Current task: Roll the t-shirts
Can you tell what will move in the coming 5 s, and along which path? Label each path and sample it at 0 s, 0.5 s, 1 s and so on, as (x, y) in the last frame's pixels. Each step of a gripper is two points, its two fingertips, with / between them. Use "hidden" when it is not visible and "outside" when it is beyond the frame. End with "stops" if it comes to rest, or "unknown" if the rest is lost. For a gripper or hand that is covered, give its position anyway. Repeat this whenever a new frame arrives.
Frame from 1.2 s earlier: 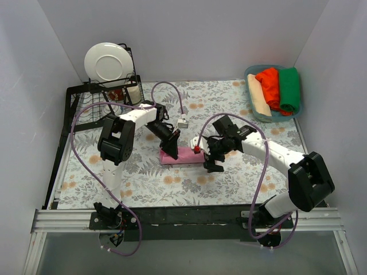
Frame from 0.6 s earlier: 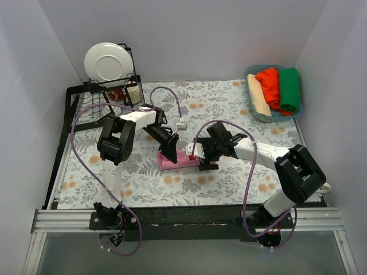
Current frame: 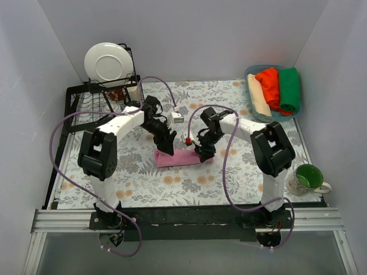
pink rolled t-shirt: (184, 158) (192, 159) (193, 163) (193, 160) (193, 157) (193, 159) (191, 158) (189, 157) (186, 155) (180, 146) (214, 116)
robot's left gripper: (171, 146)/(174, 154) (178, 153)/(178, 170) (184, 151)/(184, 167) (188, 157)/(188, 161) (187, 157)/(187, 160) (189, 160)/(190, 162) (190, 161)/(191, 161) (190, 162)/(192, 161) (188, 161)/(190, 160) (181, 146)/(184, 147) (170, 94)/(176, 101)
robot's right gripper: (201, 161)/(200, 157) (204, 167)/(204, 166) (205, 171)/(205, 170) (213, 164)/(213, 160) (211, 168)/(210, 150) (202, 167)/(198, 150) (202, 177)/(197, 160) (198, 172)/(194, 156) (193, 163)/(190, 155) (186, 150)/(186, 150) (207, 113)/(208, 112)

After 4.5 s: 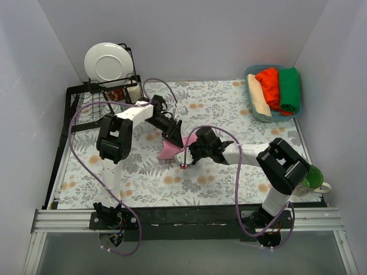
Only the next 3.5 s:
pink rolled t-shirt: (180, 146) (214, 116) (249, 86) (255, 88) (260, 84) (264, 83) (262, 85) (261, 87)
robot's left gripper: (181, 146)/(184, 147) (170, 94)/(176, 101) (170, 99)/(176, 106) (169, 101)/(176, 108) (168, 104)/(176, 110) (168, 105)/(175, 111) (168, 107)/(175, 113) (166, 97)/(177, 106)
robot's right gripper: (186, 150)/(186, 149) (207, 113)/(208, 112) (251, 79)/(252, 78) (262, 83)/(263, 83) (267, 81)/(268, 81) (256, 86)/(257, 85) (250, 88)/(260, 83) (235, 66)/(254, 59)

